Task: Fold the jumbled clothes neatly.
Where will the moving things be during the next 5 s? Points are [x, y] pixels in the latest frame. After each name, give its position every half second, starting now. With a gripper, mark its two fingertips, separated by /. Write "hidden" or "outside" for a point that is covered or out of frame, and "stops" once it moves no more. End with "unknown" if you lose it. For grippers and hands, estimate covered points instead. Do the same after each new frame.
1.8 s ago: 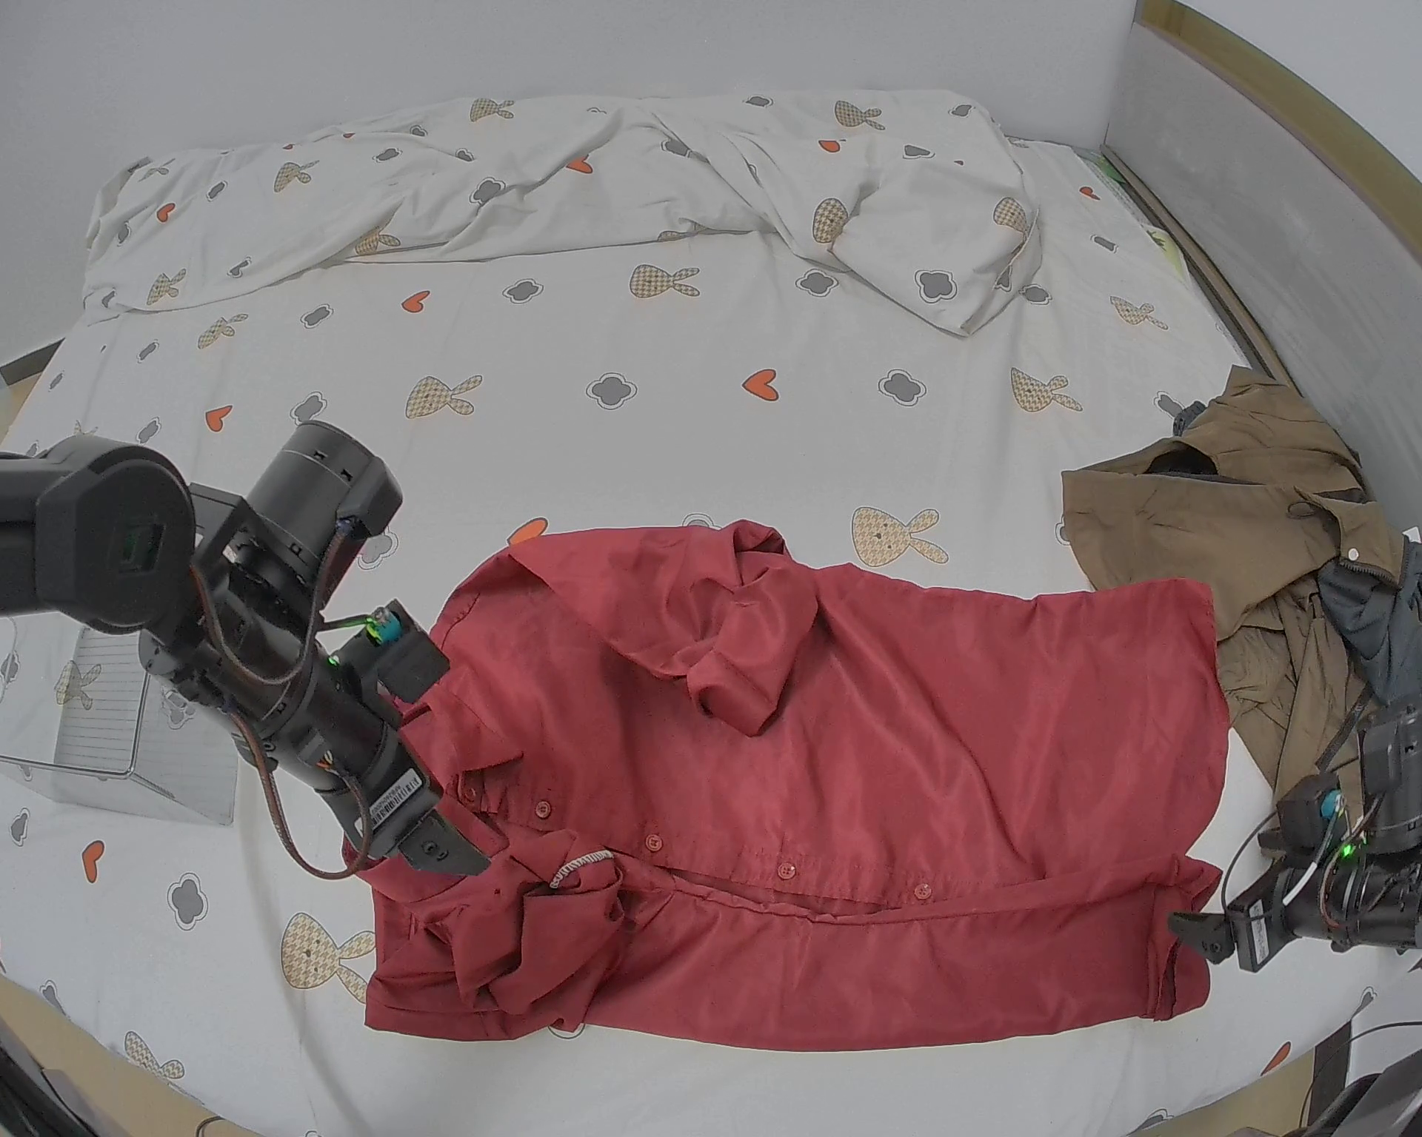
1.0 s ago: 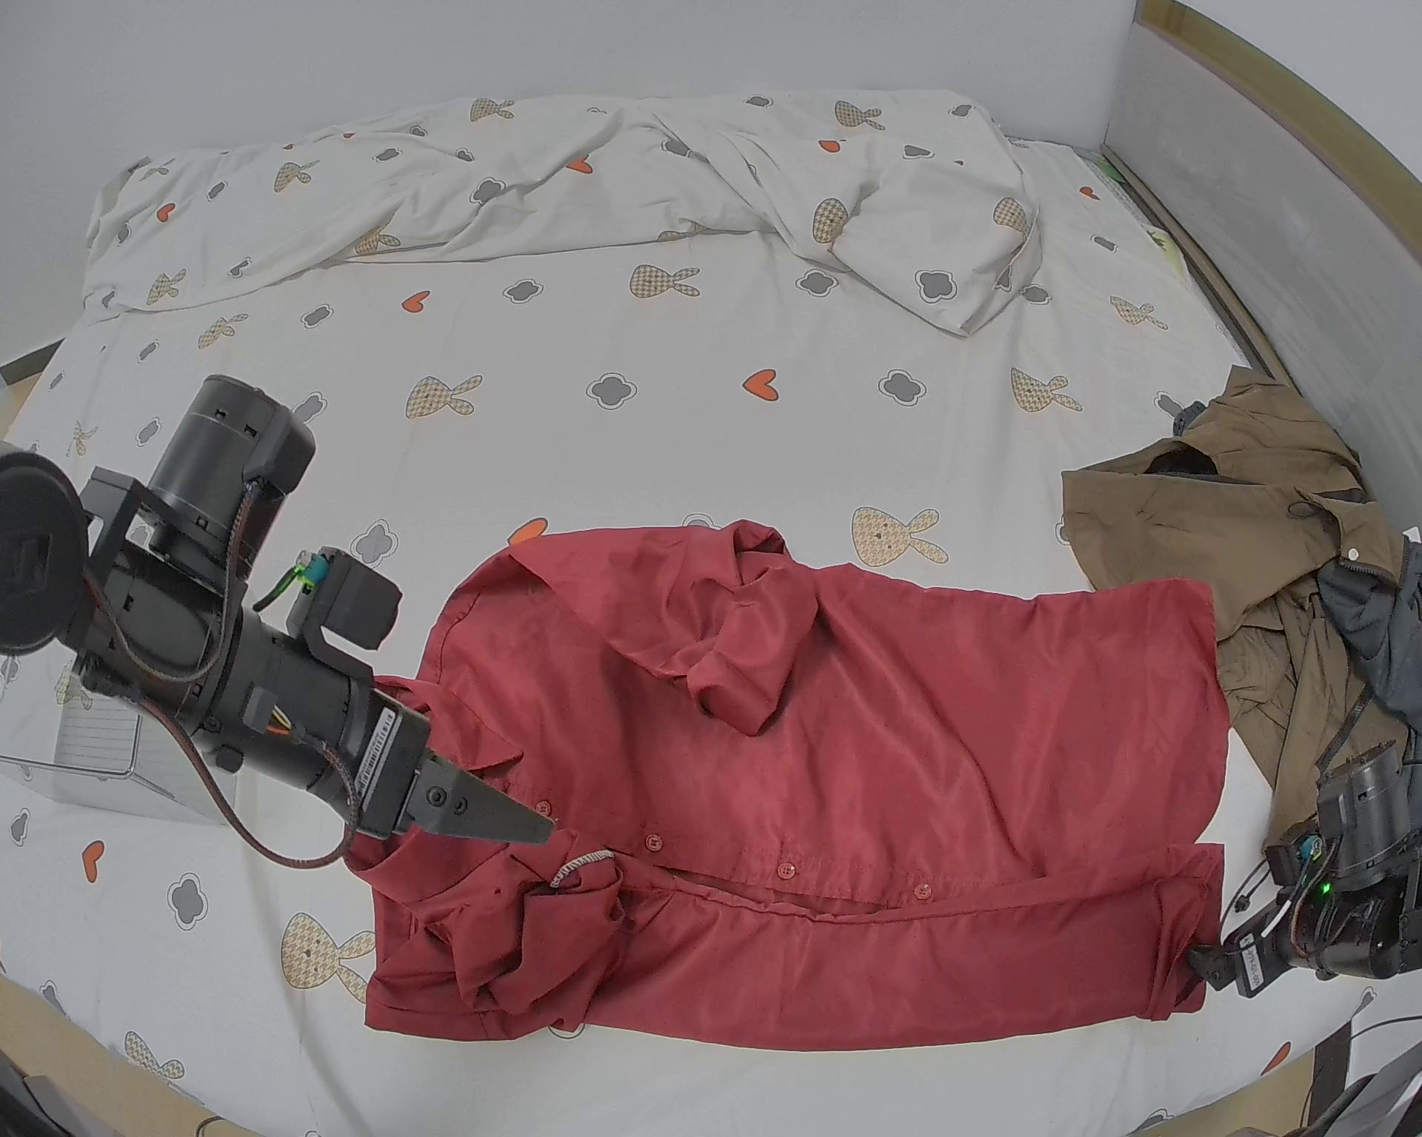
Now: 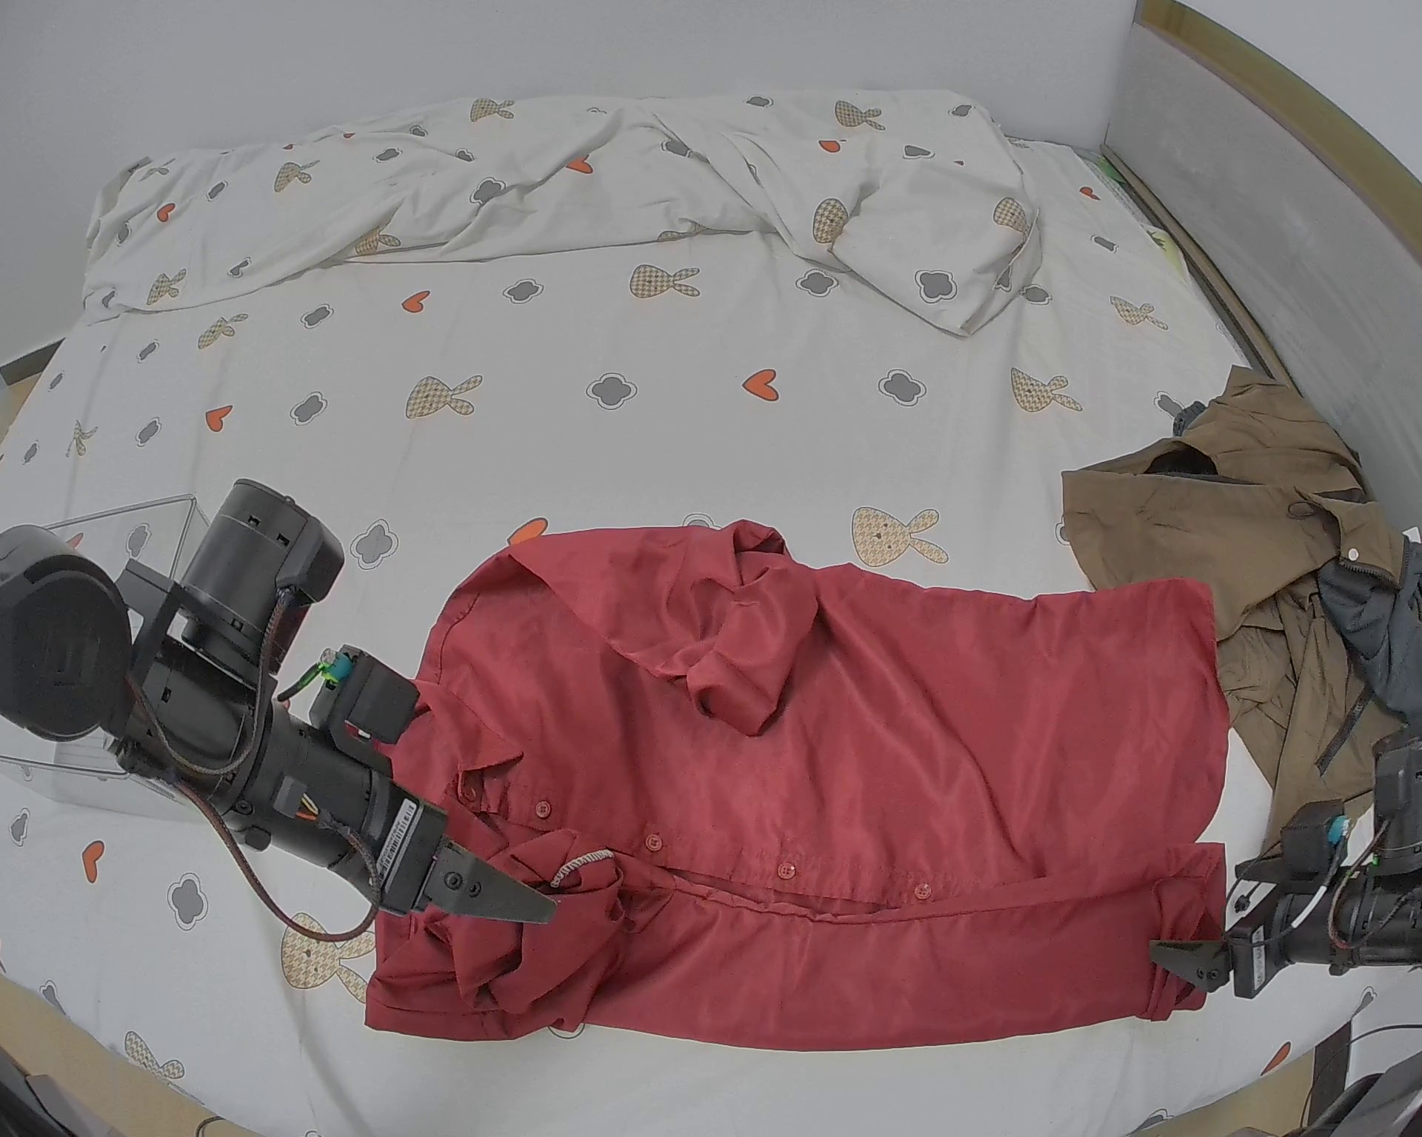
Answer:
robot's left gripper: [456, 839]/[554, 899] [465, 844]/[561, 906] [471, 864]/[567, 927] [478, 904]/[563, 993] [517, 915]/[522, 920] [476, 822]/[480, 829] [466, 773]/[470, 780] [467, 784]/[514, 892] [484, 693]/[573, 814] [608, 722]/[715, 777] [593, 810]/[695, 871]
robot's right gripper: [1157, 940]/[1242, 867] [1178, 965]/[1268, 899] [1208, 899]/[1298, 848] [1173, 819]/[1244, 772] [1176, 796]/[1245, 740] [1171, 803]/[1239, 744] [1170, 805]/[1238, 746] [1169, 808]/[1237, 749] [1169, 809]/[1237, 750] stops

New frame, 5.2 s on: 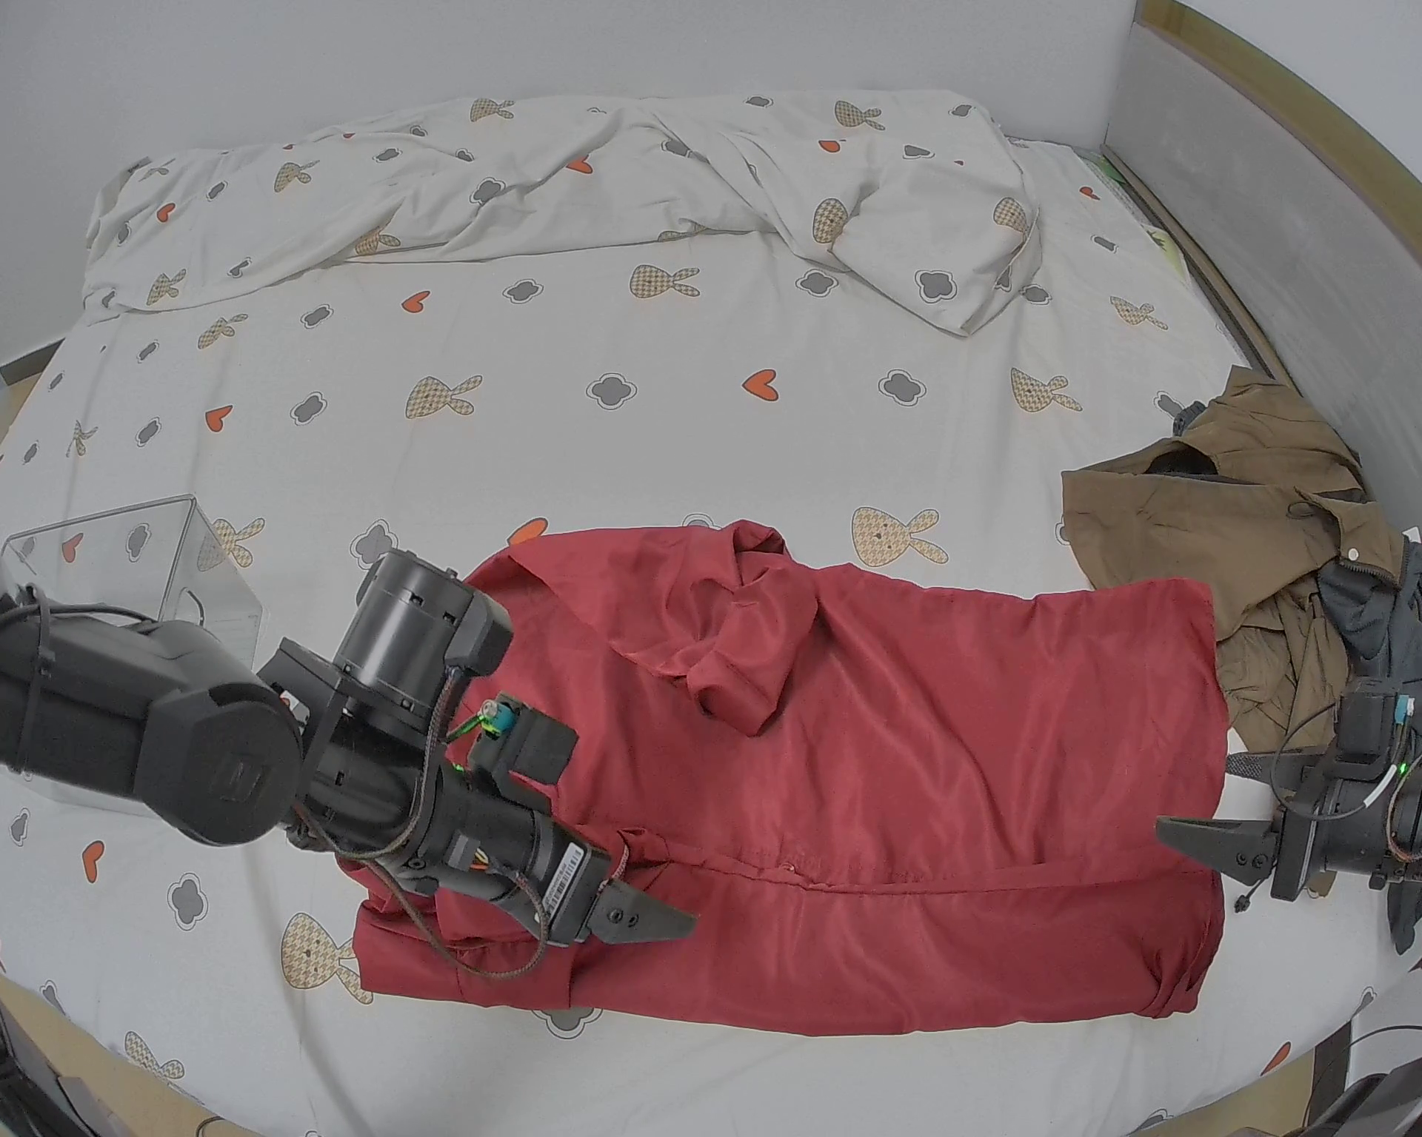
robot's left gripper: [593, 844]/[694, 912] [625, 872]/[723, 940] [612, 853]/[719, 917] [481, 675]/[607, 647] [441, 591]/[561, 575] [388, 646]/[448, 633] [345, 704]/[404, 698] [381, 726]/[438, 724] [437, 741]/[494, 746] [443, 755]/[488, 759] [429, 749]/[434, 750]
robot's right gripper: [1164, 821]/[1232, 761] [1160, 827]/[1229, 765] [1160, 826]/[1229, 765] [1161, 825]/[1230, 765] [1163, 823]/[1232, 764] [1161, 827]/[1230, 767] [1155, 837]/[1225, 776] [1151, 841]/[1221, 781] stops

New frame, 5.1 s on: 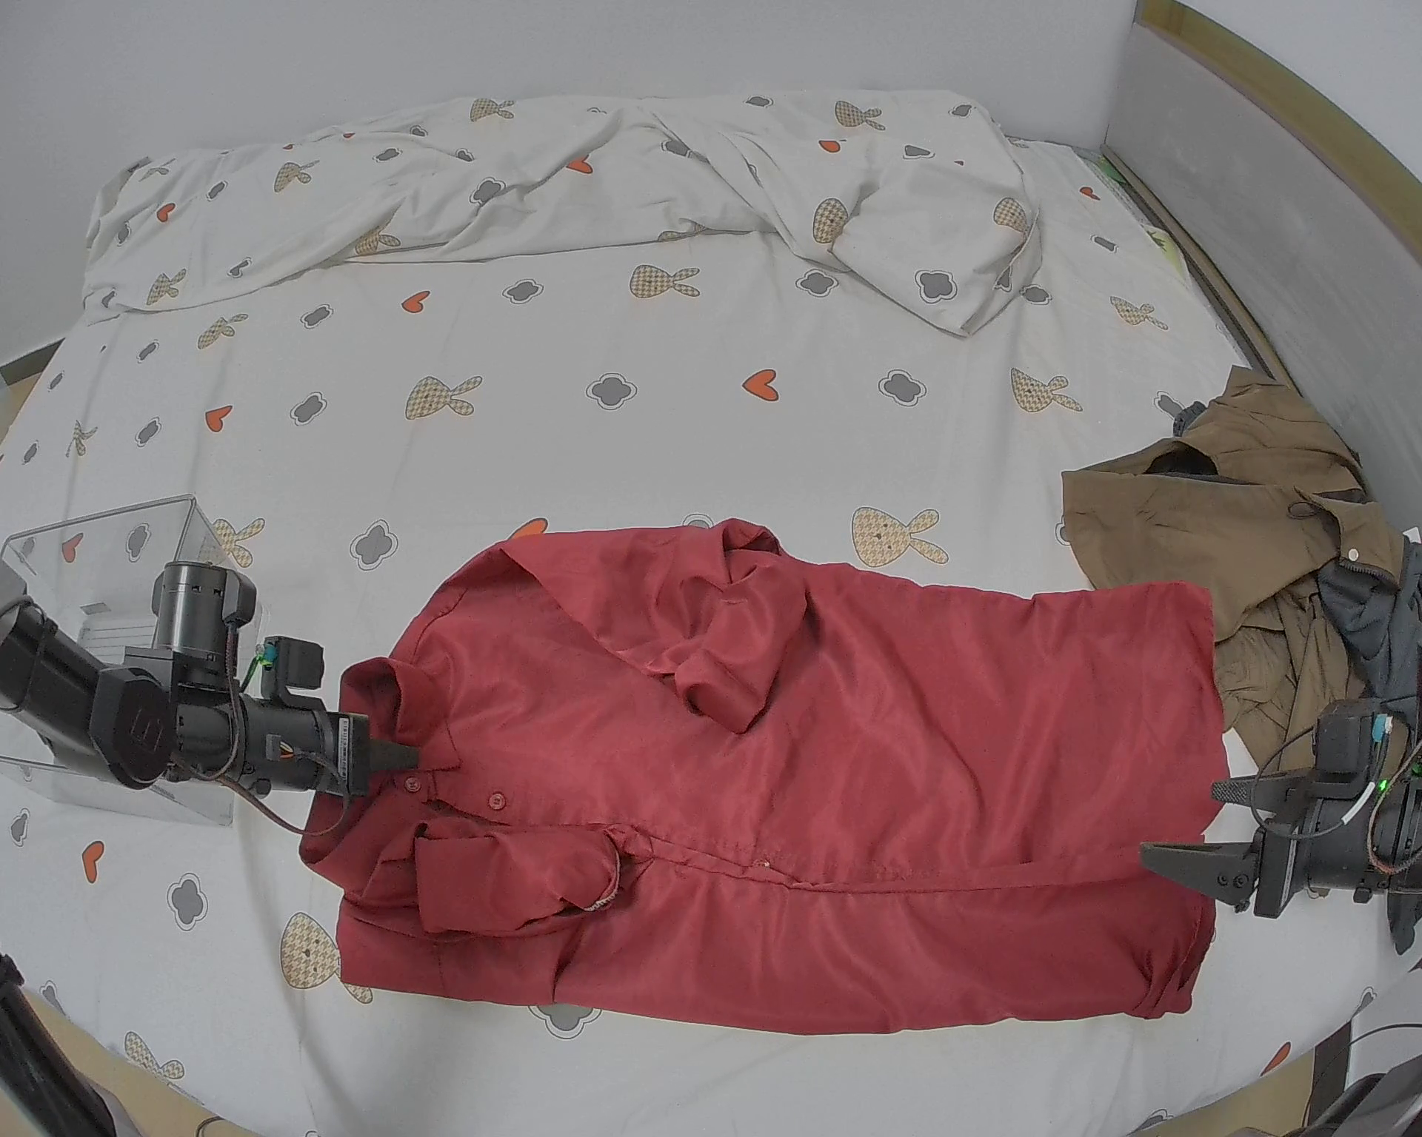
red button-up shirt: [775, 782] [742, 780] stops
robot's left gripper: [416, 747]/[420, 748] [357, 761]/[362, 761] [364, 743]/[406, 747] [305, 631]/[402, 641] [368, 556]/[480, 569] [445, 594]/[554, 612] [449, 612]/[557, 632] [496, 585]/[603, 620] [610, 618]/[723, 685] [678, 652]/[790, 731] [626, 637]/[731, 701]
robot's right gripper: [1147, 847]/[1217, 787] [1146, 847]/[1217, 788] [1143, 850]/[1214, 790] [1144, 842]/[1215, 784] [1124, 639]/[1217, 623] [1087, 593]/[1178, 567] [1106, 594]/[1112, 593] [1123, 593]/[1128, 592] [1125, 604]/[1130, 602] [1124, 609]/[1129, 608] [1126, 620]/[1131, 618]

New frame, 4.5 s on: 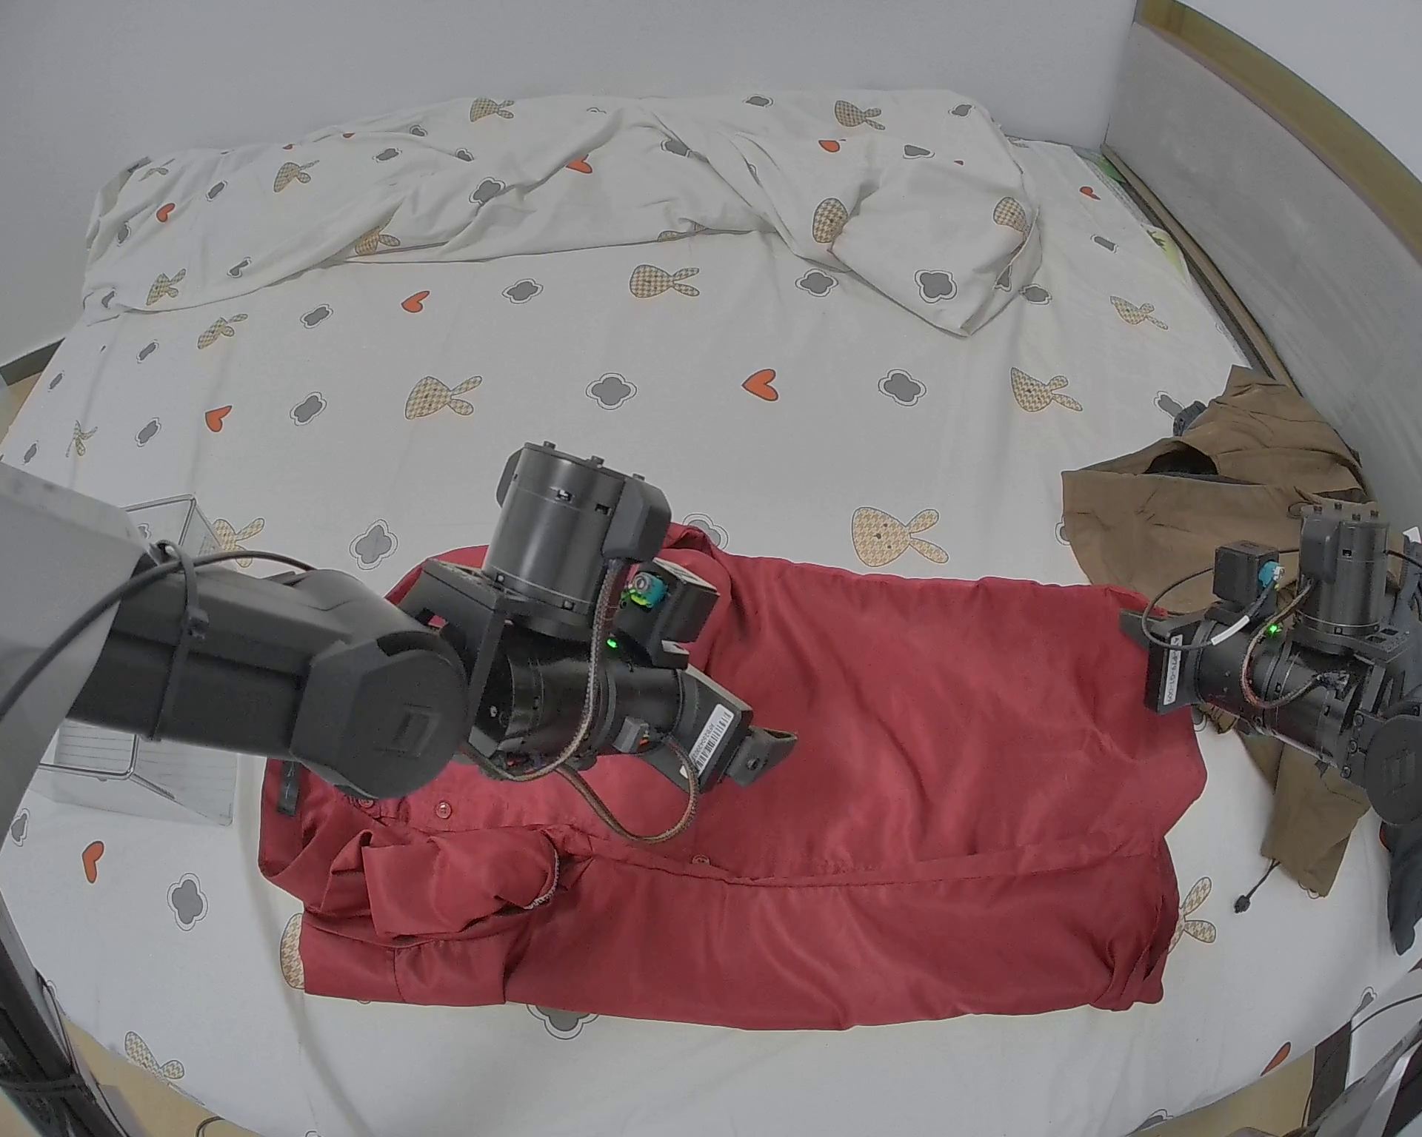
red button-up shirt: [735, 779] [734, 779] [733, 779] [731, 778] [727, 768] [722, 794] [718, 824] stops
robot's left gripper: [678, 652]/[790, 731] [626, 637]/[731, 701] [582, 595]/[688, 652] [604, 620]/[612, 624] [575, 562]/[582, 565] [440, 628]/[447, 633] [419, 770]/[426, 776] [422, 809]/[429, 815] stops
robot's right gripper: [1124, 609]/[1129, 608] [1126, 620]/[1131, 618] [1124, 623]/[1130, 621] [1121, 631]/[1126, 630] [1122, 638]/[1127, 637] [1144, 662]/[1149, 660] [1138, 752]/[1143, 750] [1121, 797]/[1126, 795] [1086, 807]/[1165, 771] [1118, 720]/[1194, 733] [1131, 739]/[1197, 776]

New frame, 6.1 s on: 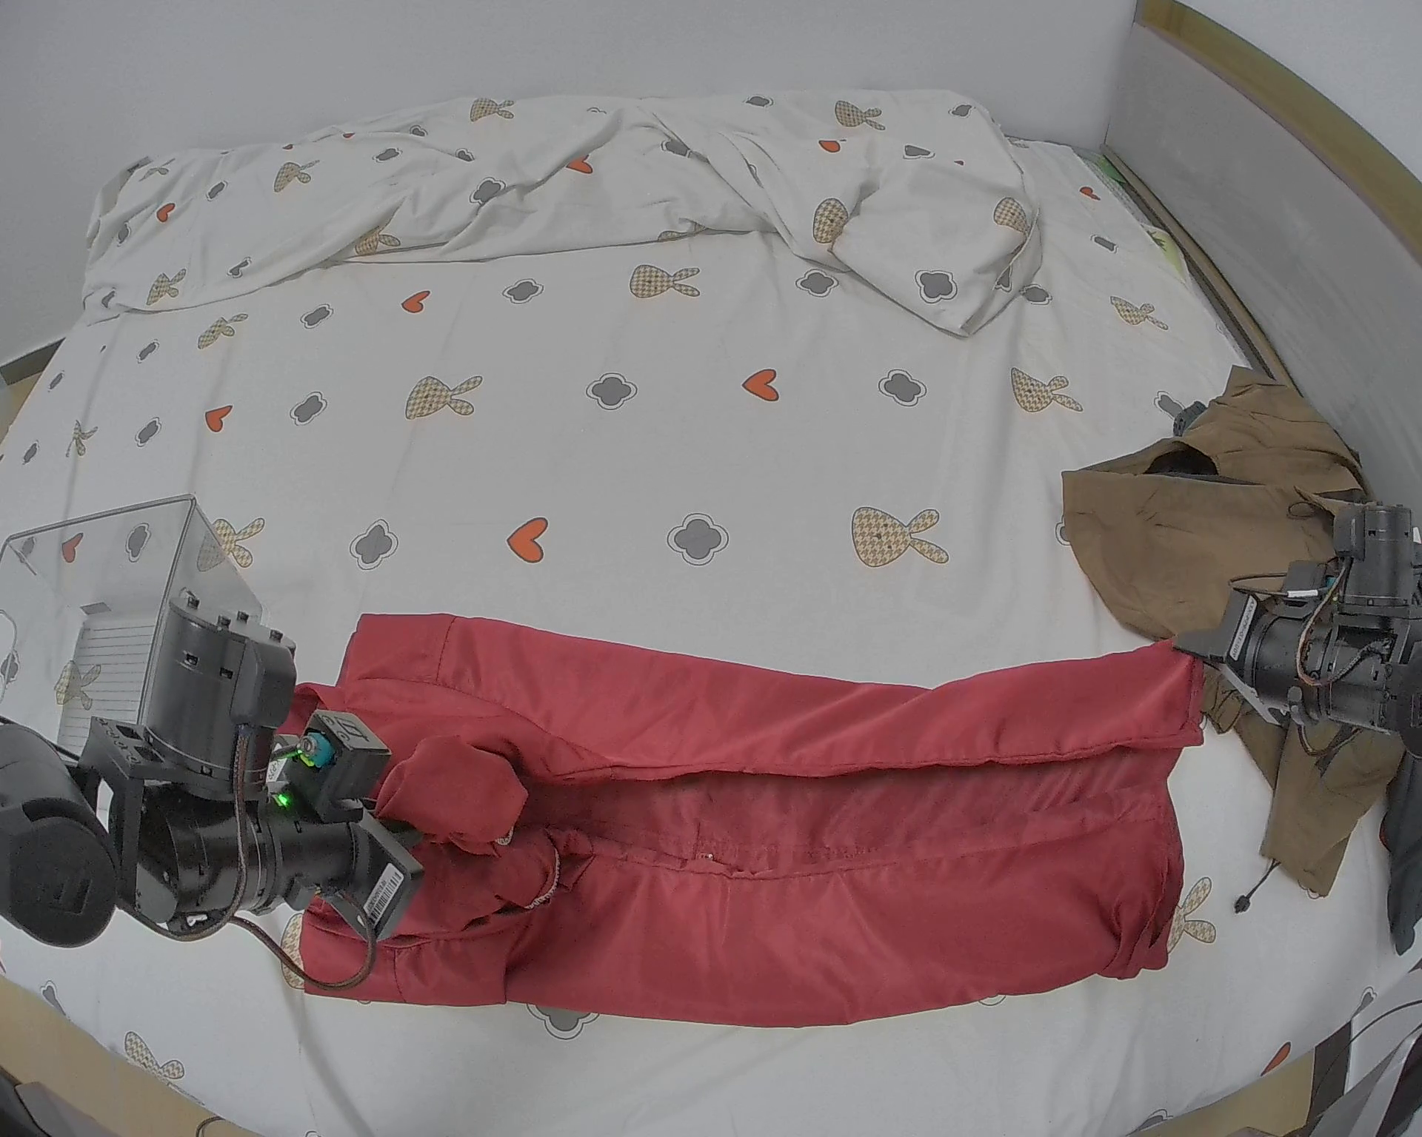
robot's left gripper: [421, 813]/[428, 819] [426, 815]/[433, 822] [437, 824]/[443, 831] [462, 780]/[473, 791] [416, 743]/[507, 831] [459, 867]/[531, 965] [448, 846]/[533, 943] [443, 753]/[535, 838] [468, 686]/[561, 756] [456, 657]/[553, 722] [434, 647]/[538, 714]
robot's right gripper: [1181, 636]/[1184, 640] [1151, 704]/[1172, 721] [1182, 671]/[1240, 722] [1179, 638]/[1232, 685] [1130, 637]/[1188, 680] [1116, 656]/[1176, 696] [1115, 663]/[1175, 703] [1114, 665]/[1175, 704] [1113, 671]/[1174, 709] [1107, 680]/[1169, 715] [1104, 682]/[1166, 717]

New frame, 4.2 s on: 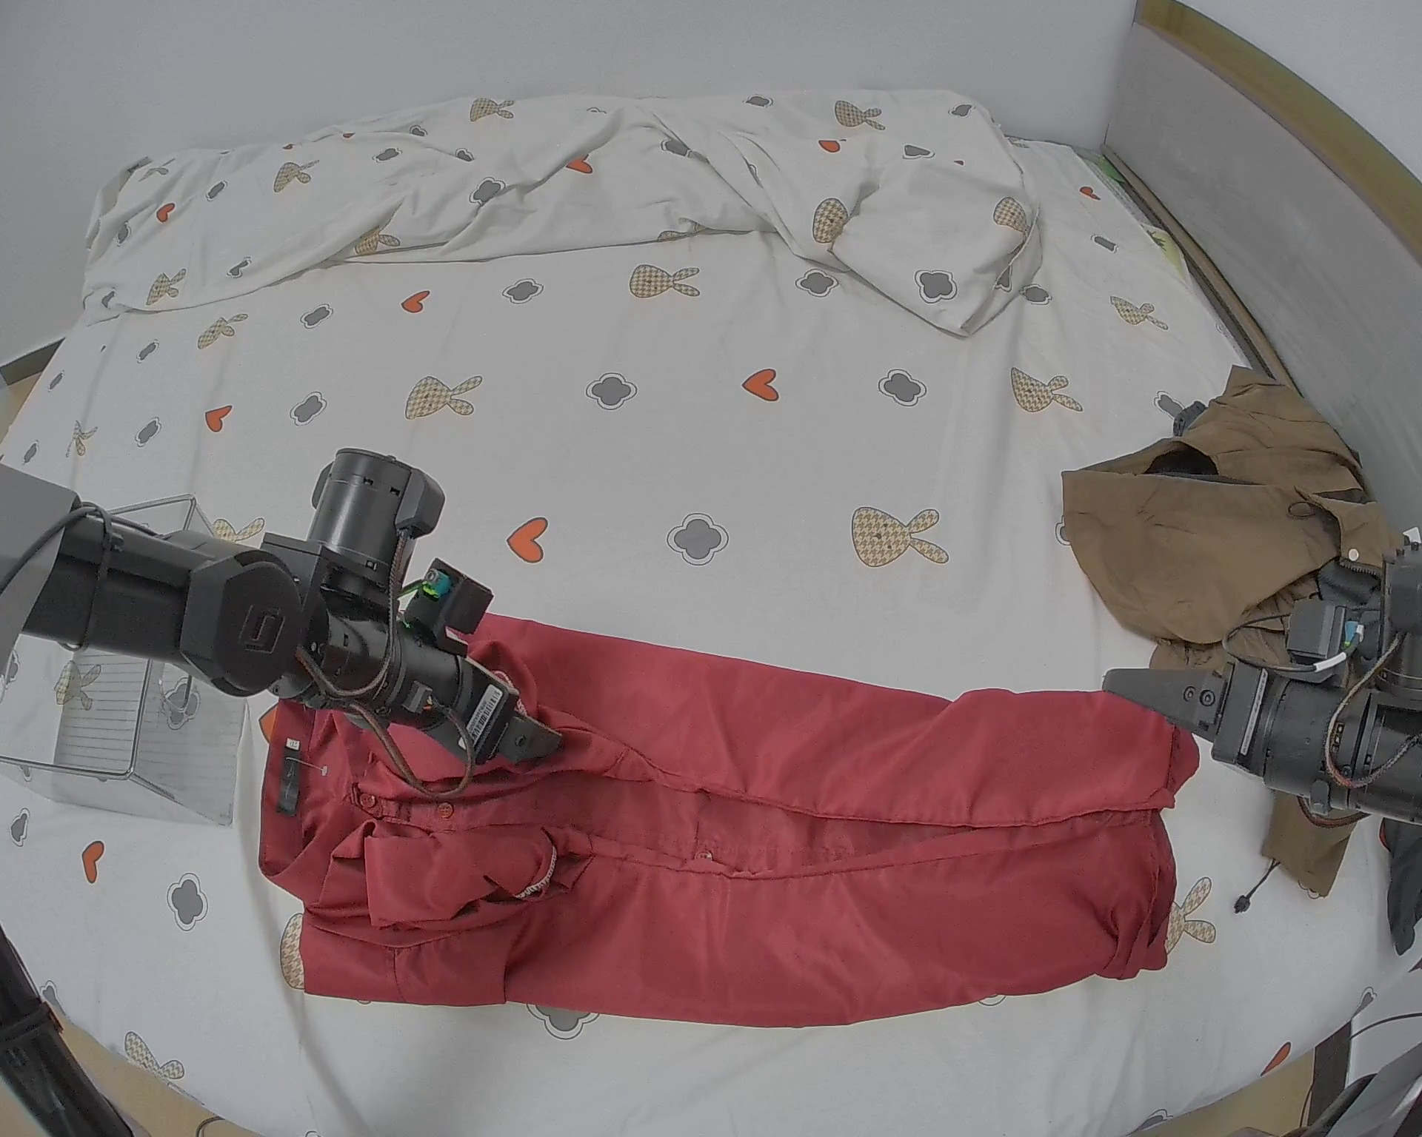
robot's left gripper: [466, 665]/[560, 730] [439, 628]/[541, 694] [463, 744]/[555, 817] [482, 729]/[570, 776] [507, 706]/[594, 740] [498, 687]/[588, 718] [429, 595]/[508, 588] [360, 610]/[427, 599] [346, 636]/[408, 637] [346, 641]/[406, 648] [347, 645]/[407, 653]
robot's right gripper: [1111, 675]/[1173, 712] [1106, 681]/[1168, 717] [1104, 682]/[1166, 717] [1103, 686]/[1166, 720] [1102, 699]/[1166, 732] [1105, 727]/[1171, 762] [1143, 724]/[1203, 771] [1151, 722]/[1209, 769] [1122, 764]/[1180, 798] [1112, 793]/[1169, 823] [1075, 804]/[1117, 832]

